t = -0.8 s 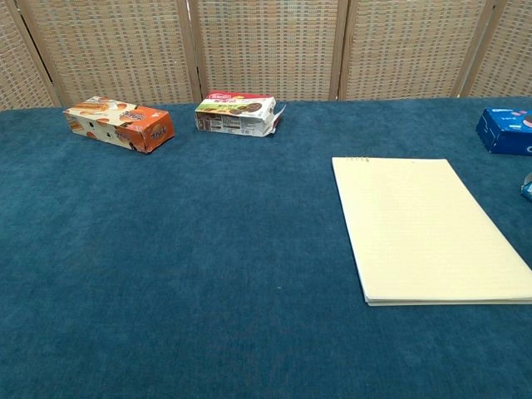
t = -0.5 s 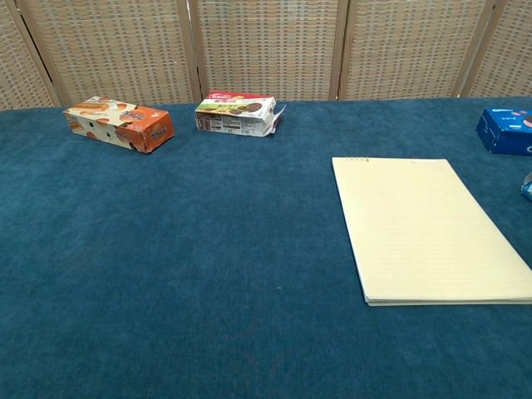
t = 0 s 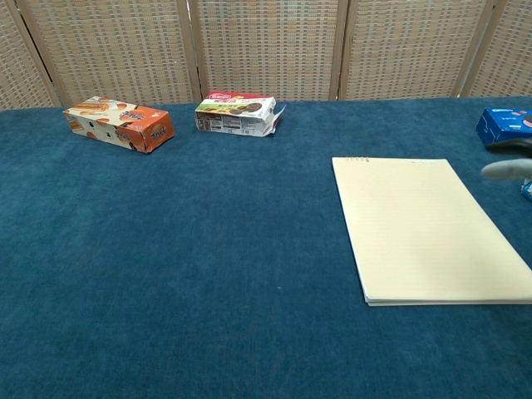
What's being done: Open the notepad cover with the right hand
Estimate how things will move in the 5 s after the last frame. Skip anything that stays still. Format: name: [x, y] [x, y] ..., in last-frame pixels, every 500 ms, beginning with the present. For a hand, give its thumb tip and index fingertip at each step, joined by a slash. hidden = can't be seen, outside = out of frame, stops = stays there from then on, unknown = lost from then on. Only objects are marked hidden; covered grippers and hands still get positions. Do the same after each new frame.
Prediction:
yellow spiral notepad: [421, 227] [421, 227] [421, 227] [421, 227] [419, 226] [410, 217] [387, 199] [386, 199] [387, 201] [399, 214] [421, 251]
right robot hand: [530, 262]/[481, 171] [517, 310]/[436, 226] [514, 305]/[441, 237] [511, 304]/[442, 241] [508, 299]/[444, 240] [493, 280]/[439, 225] [455, 229]/[411, 174] [435, 226]/[402, 191] [427, 215]/[411, 197] [440, 220]/[431, 205] [465, 250]/[451, 234]

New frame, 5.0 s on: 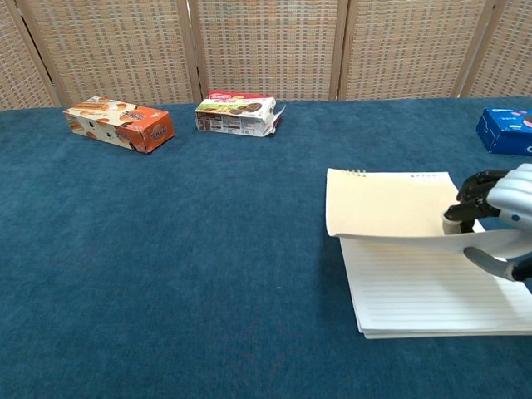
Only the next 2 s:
yellow spiral notepad: [421, 251] [428, 266] [419, 229] [414, 233] [411, 245]
right robot hand: [465, 250]/[451, 234] [477, 191]/[460, 162] [431, 89]/[427, 60] [418, 75]/[409, 28] [414, 81]/[396, 17]

